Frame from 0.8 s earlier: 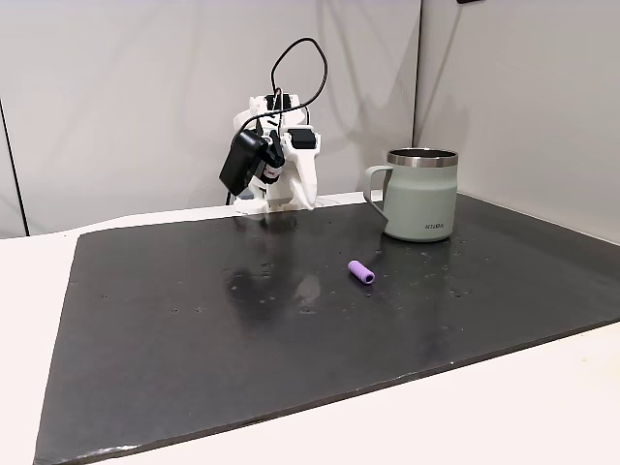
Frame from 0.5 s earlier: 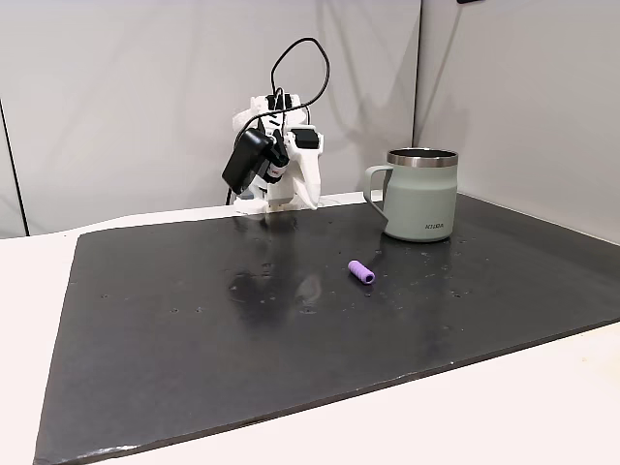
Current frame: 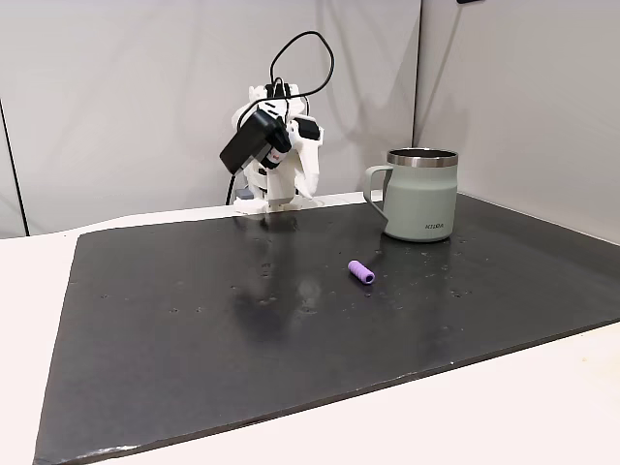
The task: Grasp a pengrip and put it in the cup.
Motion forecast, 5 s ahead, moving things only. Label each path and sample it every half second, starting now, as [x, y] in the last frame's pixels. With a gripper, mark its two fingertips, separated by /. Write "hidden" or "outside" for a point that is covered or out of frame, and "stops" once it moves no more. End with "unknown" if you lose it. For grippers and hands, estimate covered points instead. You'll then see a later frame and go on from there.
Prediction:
purple pen grip: [361, 272] [361, 272] [361, 272] [361, 272] [361, 272] [361, 272] [362, 273] [362, 273] [351, 233] [390, 148] [414, 106]
white robot gripper: [309, 199]/[313, 194] [301, 161]/[313, 151] [296, 152]/[320, 142] [305, 181]/[339, 177] [322, 218]/[356, 216] [339, 259]/[372, 256] [348, 273]/[371, 269] [355, 281]/[366, 275] [344, 240]/[356, 234] [383, 154]/[395, 147] [407, 113]/[419, 106]

